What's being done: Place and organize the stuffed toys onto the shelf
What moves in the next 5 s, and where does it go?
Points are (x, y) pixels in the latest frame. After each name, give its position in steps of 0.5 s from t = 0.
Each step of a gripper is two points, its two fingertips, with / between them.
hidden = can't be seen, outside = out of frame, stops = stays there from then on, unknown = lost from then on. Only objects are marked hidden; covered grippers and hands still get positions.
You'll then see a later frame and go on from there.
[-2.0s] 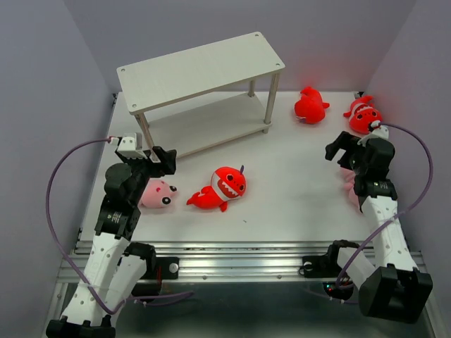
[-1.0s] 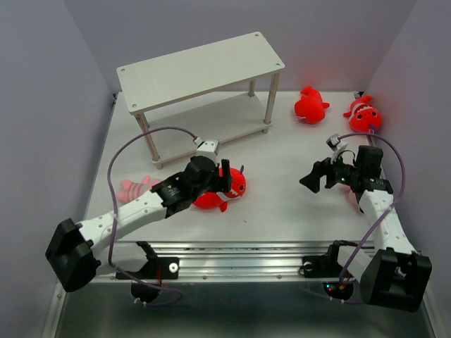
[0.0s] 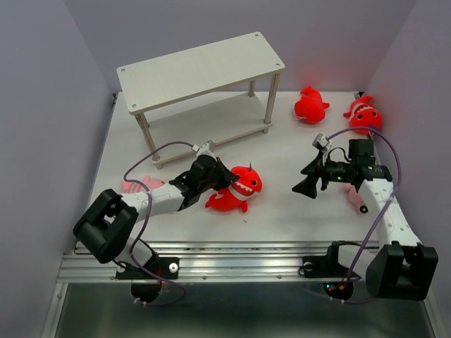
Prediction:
red shark plush toy: (237, 189) (263, 179) (273, 171) (278, 167) (282, 159) (279, 159) (273, 163) (253, 171) (238, 151) (235, 122) (240, 112)
robot's left gripper: (237, 177)/(237, 177) (254, 168)/(254, 168) (268, 161)/(268, 161) (266, 164)/(267, 157) (257, 180)/(268, 179) (264, 192)/(279, 194) (271, 187)/(279, 189) (267, 184)/(268, 184) (249, 162)/(250, 162) (247, 134)/(248, 134) (248, 136)/(248, 136)
robot's right gripper: (292, 188)/(300, 172) (286, 192)/(292, 176) (280, 182)/(286, 174) (284, 172)/(284, 172) (286, 168)/(286, 168) (283, 168)/(283, 168) (283, 171)/(283, 171) (279, 174)/(290, 163) (294, 167)/(310, 159) stops

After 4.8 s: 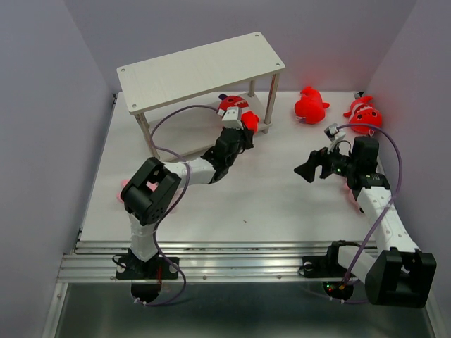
red shark plush toy: (238, 113) (242, 110) (245, 107) stops
robot's left gripper: (251, 130)/(251, 130) (249, 134)/(249, 134) (253, 128)/(253, 128) (250, 127)/(251, 126) (248, 127)/(249, 126) (245, 129)/(253, 121) (242, 133)/(253, 123) (230, 140)/(244, 134) (206, 156)/(224, 158) (197, 168)/(214, 173) (197, 170)/(215, 176)
robot's right gripper: (295, 168)/(310, 159) (295, 168)/(310, 159) (295, 168)/(310, 159) (295, 168)/(310, 159) (295, 168)/(310, 159) (295, 168)/(311, 159) (296, 168)/(312, 159) (296, 168)/(313, 159) (300, 140)/(319, 138) (304, 106)/(323, 101) (310, 111)/(314, 109)

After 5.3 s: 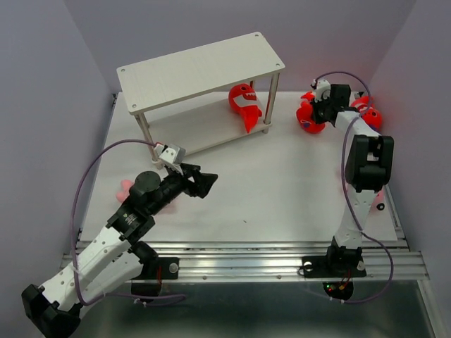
red shark plush toy: (311, 115) (301, 145) (295, 188) (293, 192) (291, 191) (268, 195) (269, 199) (273, 203) (276, 204) (272, 180) (271, 175)
robot's left gripper: (201, 167)/(217, 175) (240, 190)/(252, 211) (262, 192)/(267, 217) (290, 187)/(292, 211) (294, 195)/(294, 196) (263, 193)/(263, 193) (267, 193)/(267, 193) (272, 195)/(272, 195) (249, 175)/(261, 180) (247, 196)/(262, 211) (250, 192)/(267, 206)
robot's right gripper: (313, 118)/(314, 118) (311, 149)/(311, 149) (305, 189)/(305, 189) (301, 195)/(301, 194) (302, 195)/(303, 192) (297, 199)/(302, 175) (292, 204)/(295, 180) (282, 198)/(282, 192) (280, 191)/(280, 190) (278, 162)/(278, 161) (276, 160)/(276, 160)

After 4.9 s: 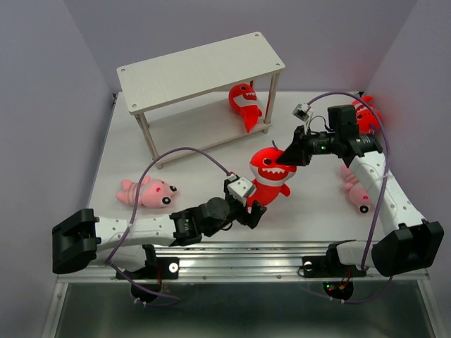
red shark plush toy: (271, 175) (271, 175) (269, 178) (235, 170) (213, 148) (219, 119) stops
robot's left gripper: (249, 193)/(266, 207) (255, 193)/(267, 202) (262, 198)/(262, 198) (235, 196)/(235, 196) (218, 169)/(218, 169) (225, 141)/(225, 141) (222, 138)/(222, 138) (223, 134)/(225, 133) (216, 135)/(230, 130) (216, 134)/(233, 128) (211, 136)/(229, 132)
robot's right gripper: (276, 160)/(276, 160) (276, 162)/(276, 161) (276, 165)/(277, 163) (282, 170)/(295, 158) (291, 170)/(306, 160) stops

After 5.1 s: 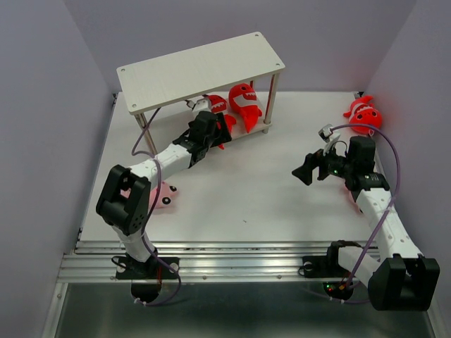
robot's left gripper: (210, 137)/(228, 132) (207, 141)/(222, 136) (214, 144)/(223, 140) (220, 139)/(221, 139) (223, 134)/(224, 133) (223, 136)/(228, 135) (215, 142)/(233, 136) (206, 145)/(225, 143) (190, 145)/(211, 152) (184, 151)/(205, 160) (182, 151)/(204, 160)
robot's right gripper: (292, 171)/(308, 160) (292, 171)/(308, 160) (292, 171)/(308, 160) (292, 171)/(308, 160) (292, 171)/(308, 159) (293, 171)/(308, 160) (293, 171)/(309, 160) (293, 172)/(310, 159) (312, 137)/(334, 130) (343, 118)/(367, 118) (353, 121)/(375, 122)

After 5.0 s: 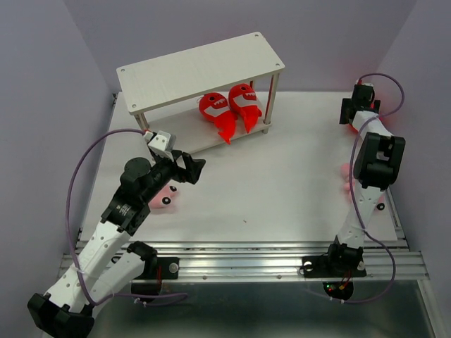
red shark plush toy: (364, 116) (351, 118) (319, 140) (297, 193) (291, 212) (292, 210) (292, 206) (272, 195) (264, 183) (267, 178) (268, 177)
robot's left gripper: (182, 151)/(204, 160) (186, 154)/(207, 163) (205, 159)/(221, 172) (232, 175)/(242, 184) (265, 199)/(276, 207) (273, 214)/(280, 221) (277, 215)/(277, 215) (250, 208)/(251, 209) (256, 201)/(257, 202) (262, 197)/(264, 199) (255, 194)/(273, 207)
robot's right gripper: (353, 122)/(374, 124) (365, 130)/(365, 130) (340, 131)/(340, 131) (319, 200)/(319, 200) (316, 209)/(316, 209) (314, 202)/(314, 202) (313, 209)/(314, 199) (302, 191)/(312, 174) (290, 165)/(299, 166) (273, 171)/(278, 172) (276, 170)/(276, 170)

